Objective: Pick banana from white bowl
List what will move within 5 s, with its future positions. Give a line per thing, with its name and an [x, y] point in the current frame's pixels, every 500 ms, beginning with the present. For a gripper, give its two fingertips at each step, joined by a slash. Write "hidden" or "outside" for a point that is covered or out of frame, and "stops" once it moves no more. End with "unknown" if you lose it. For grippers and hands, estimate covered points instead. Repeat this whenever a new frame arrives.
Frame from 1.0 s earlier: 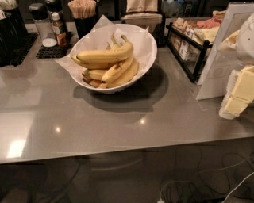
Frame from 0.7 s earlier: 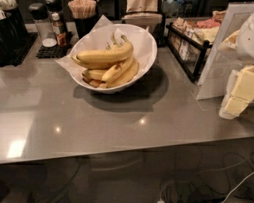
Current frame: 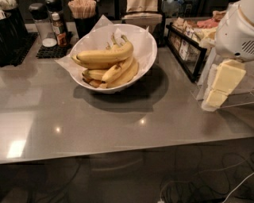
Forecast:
robot gripper: [207, 109]/[200, 44] [207, 104]/[201, 41] [194, 89]/[185, 27] [181, 81]/[166, 20] [175, 76]/[158, 17] [168, 69]/[151, 13] [150, 58]/[131, 6] [146, 57]/[127, 4] [131, 56]/[111, 8] [125, 62]/[105, 20] [119, 68]/[98, 32]

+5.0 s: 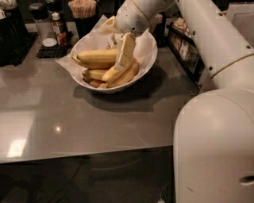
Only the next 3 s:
yellow banana: [107, 54] [107, 54] [106, 52] [105, 49] [102, 42] [102, 27] [106, 21]
robot gripper: [119, 68]/[98, 32] [109, 65]/[96, 39] [102, 59]/[97, 47] [102, 55]/[96, 44] [102, 47]/[95, 35] [105, 35]/[99, 19] [111, 33]/[106, 11]

